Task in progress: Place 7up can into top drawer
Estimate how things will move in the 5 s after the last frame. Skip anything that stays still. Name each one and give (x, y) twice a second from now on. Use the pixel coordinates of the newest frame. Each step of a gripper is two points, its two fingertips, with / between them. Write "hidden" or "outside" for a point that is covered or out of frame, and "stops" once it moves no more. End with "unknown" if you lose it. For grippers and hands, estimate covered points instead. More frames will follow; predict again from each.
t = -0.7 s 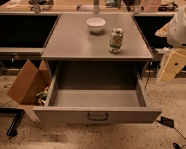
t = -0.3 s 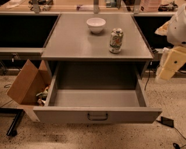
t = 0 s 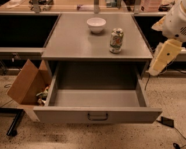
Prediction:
7up can: (116, 41) (116, 41) (116, 41) (116, 41) (116, 41) (116, 41) (116, 41) (116, 41) (116, 41) (111, 44) (107, 48)
robot gripper: (152, 73)/(152, 28) (137, 64)/(142, 29) (131, 60)/(139, 29) (128, 55)/(138, 28) (124, 49)/(136, 26) (120, 45)/(132, 26) (115, 44)/(126, 27) (112, 42)/(119, 29) (110, 40)/(113, 34) (105, 43)/(109, 36) (101, 47)/(105, 40)

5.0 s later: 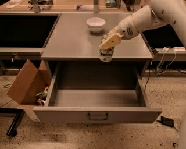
7up can: (107, 48) (98, 56) (89, 64) (86, 73) (82, 82) (80, 88) stops
robot gripper: (101, 47)/(105, 40) (93, 57)/(95, 47) (85, 66)/(85, 54) (81, 75)/(81, 64) (78, 85)/(77, 75) (75, 91)/(75, 82) stops

